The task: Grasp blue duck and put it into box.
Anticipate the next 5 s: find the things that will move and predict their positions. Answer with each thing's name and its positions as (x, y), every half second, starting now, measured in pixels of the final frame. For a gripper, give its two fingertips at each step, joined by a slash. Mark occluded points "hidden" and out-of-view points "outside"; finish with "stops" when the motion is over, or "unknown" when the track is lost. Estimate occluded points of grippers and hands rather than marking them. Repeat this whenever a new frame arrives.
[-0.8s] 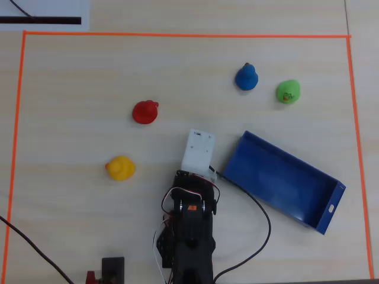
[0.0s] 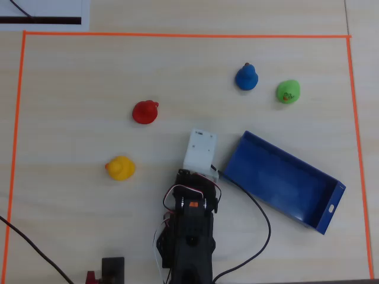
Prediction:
blue rubber duck: (246, 78) (246, 78) (246, 78) (246, 78) hidden hidden hidden hidden hidden hidden (278, 185)
black robot gripper: (194, 167)/(198, 168) (207, 125)/(219, 129) (219, 83)/(241, 90) (235, 62)/(260, 71) (256, 75)/(277, 85) (277, 87)/(293, 98) (284, 117)/(296, 129) (282, 159)/(291, 173) (255, 166)/(265, 178) (212, 150)/(225, 158) (179, 143)/(192, 148)

